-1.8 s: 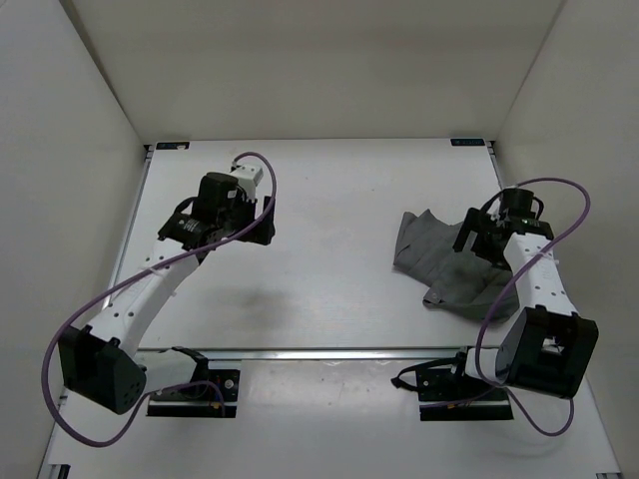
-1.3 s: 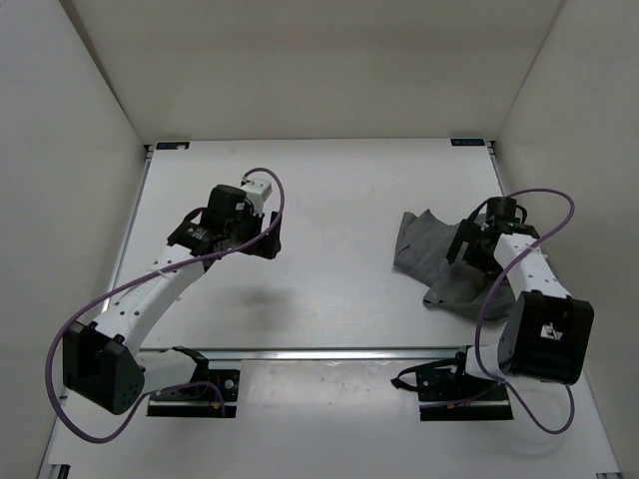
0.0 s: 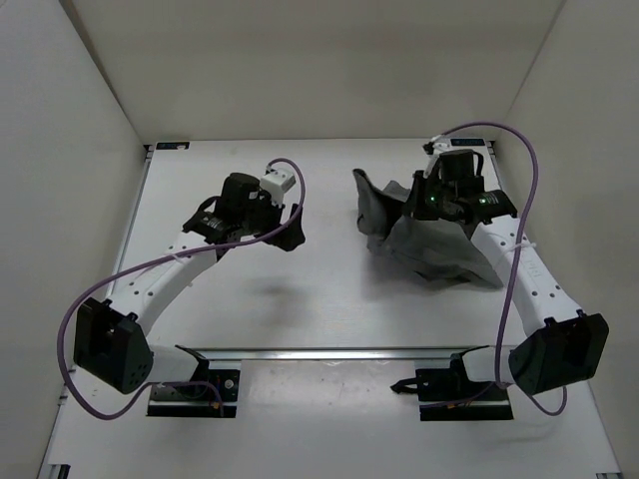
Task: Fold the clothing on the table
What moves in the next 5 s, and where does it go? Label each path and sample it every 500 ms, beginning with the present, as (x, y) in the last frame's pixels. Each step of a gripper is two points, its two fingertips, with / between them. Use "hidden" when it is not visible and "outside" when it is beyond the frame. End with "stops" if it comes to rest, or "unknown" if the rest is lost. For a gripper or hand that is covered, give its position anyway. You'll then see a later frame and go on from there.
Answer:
gray pleated skirt: (424, 236) (396, 251) (389, 257) (387, 259) (381, 263) (371, 261) (371, 259) (369, 255) (363, 248) (358, 240) (345, 211)
robot's left gripper: (278, 225)/(304, 238) (296, 210)/(319, 219) (316, 251)/(334, 268) (295, 249)/(318, 260) (305, 256)/(305, 256) (287, 247)/(287, 247) (288, 256)/(288, 256) (281, 263)/(281, 263) (280, 274)/(280, 274) (280, 274)/(280, 274) (263, 210)/(263, 210)
robot's right gripper: (405, 209)/(407, 209) (394, 230)/(396, 229) (394, 251)/(395, 251) (381, 258)/(383, 257) (372, 281)/(378, 281) (367, 310)/(392, 313) (362, 330)/(384, 335) (391, 301)/(395, 302) (381, 302)/(403, 309) (392, 318)/(394, 319) (391, 206)/(393, 206)

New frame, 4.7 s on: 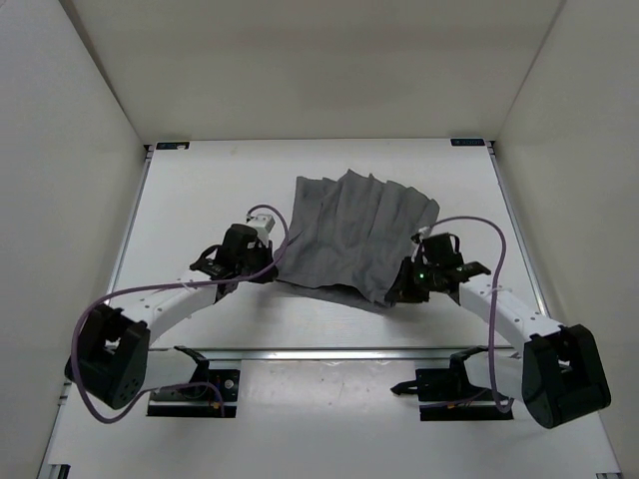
gray pleated skirt: (355, 237) (337, 192) (308, 232) (321, 220) (335, 166) (322, 257) (326, 227) (338, 171) (320, 259) (314, 260) (313, 260)
robot's left gripper: (277, 271)/(277, 271) (247, 147)/(247, 147) (233, 188)/(233, 188) (257, 161)/(257, 161) (260, 172)/(260, 172) (255, 225)/(255, 225) (266, 177)/(266, 177) (262, 194)/(262, 194) (250, 239)/(250, 239) (234, 231)/(264, 233) (238, 241)/(268, 243)
robot's right gripper: (387, 297)/(389, 298) (409, 145)/(411, 144) (409, 204)/(411, 203) (397, 165)/(400, 165) (403, 184)/(406, 184) (392, 235)/(394, 235) (392, 171)/(394, 171) (399, 208)/(401, 208) (385, 246)/(387, 246) (366, 229)/(393, 232) (380, 259)/(409, 262)

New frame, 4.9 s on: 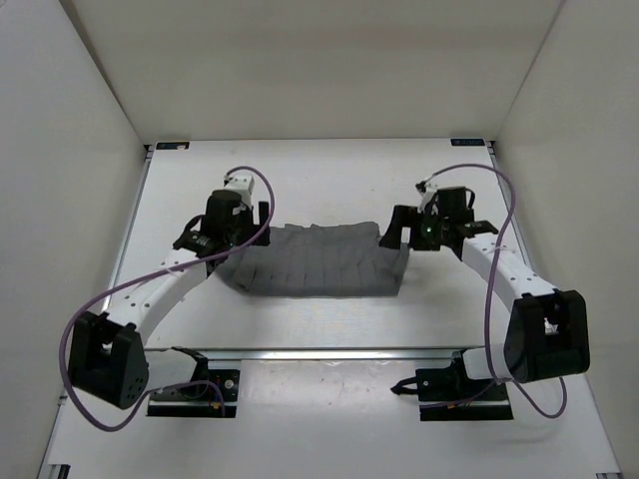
gray pleated skirt: (313, 260) (313, 260) (314, 260) (340, 250) (345, 247) (333, 249) (329, 252) (322, 250) (319, 249) stops
robot's left gripper: (238, 228)/(268, 230) (230, 263)/(260, 264) (238, 275)/(255, 275) (276, 268)/(281, 269) (314, 263)/(318, 264) (309, 266)/(312, 265) (304, 268)/(312, 266) (267, 242)/(287, 232) (307, 249)/(318, 245) (296, 283)/(298, 282) (270, 255)/(293, 247)
robot's right gripper: (380, 243)/(407, 244) (379, 269)/(407, 274) (385, 272)/(391, 273) (403, 259)/(405, 259) (365, 210)/(367, 210) (313, 241)/(315, 240) (294, 250)/(313, 248) (335, 212)/(341, 211) (331, 264)/(333, 264) (348, 258)/(350, 258) (354, 237)/(372, 236)

